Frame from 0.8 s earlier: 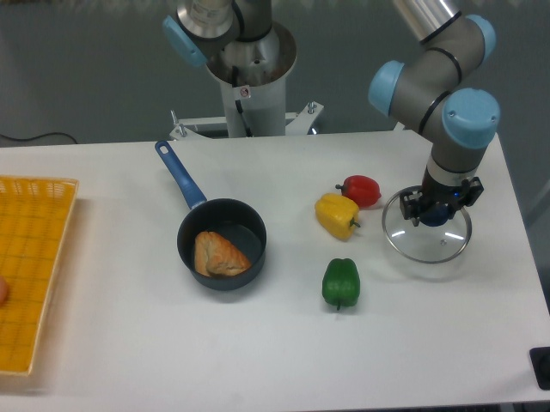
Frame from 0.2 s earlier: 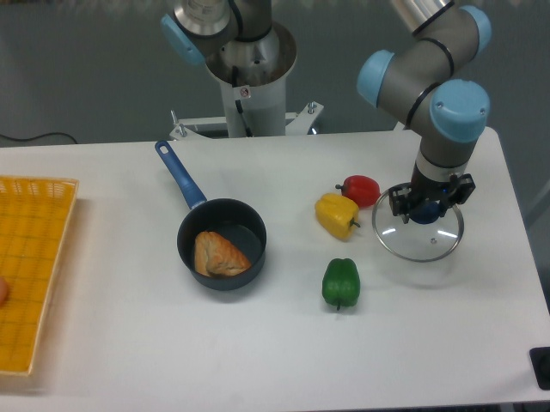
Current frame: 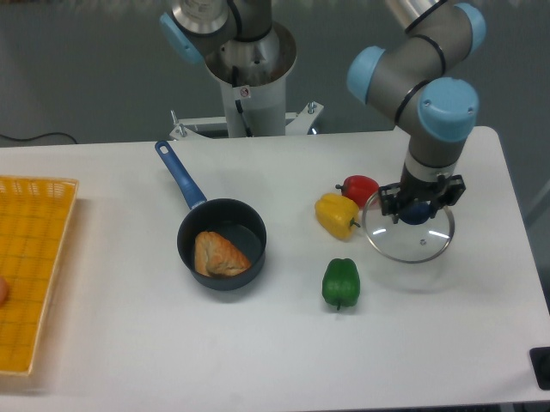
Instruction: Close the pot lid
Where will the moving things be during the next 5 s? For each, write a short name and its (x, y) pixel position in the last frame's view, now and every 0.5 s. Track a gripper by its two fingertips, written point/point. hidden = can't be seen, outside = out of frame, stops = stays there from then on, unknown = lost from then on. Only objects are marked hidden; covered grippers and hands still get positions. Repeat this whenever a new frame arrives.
glass pot lid with blue knob: (408, 224) (372, 239) (336, 250) (304, 251) (275, 248) (251, 245) (238, 241) (229, 239) (224, 238) stops
gripper: (429, 214)/(403, 218) (389, 231)/(362, 232) (353, 242)/(327, 241) (317, 248)/(291, 244) (290, 244)/(265, 239) (262, 239)/(237, 234) (250, 235)/(225, 230) (242, 235)/(217, 229) (232, 235)/(208, 230) stops

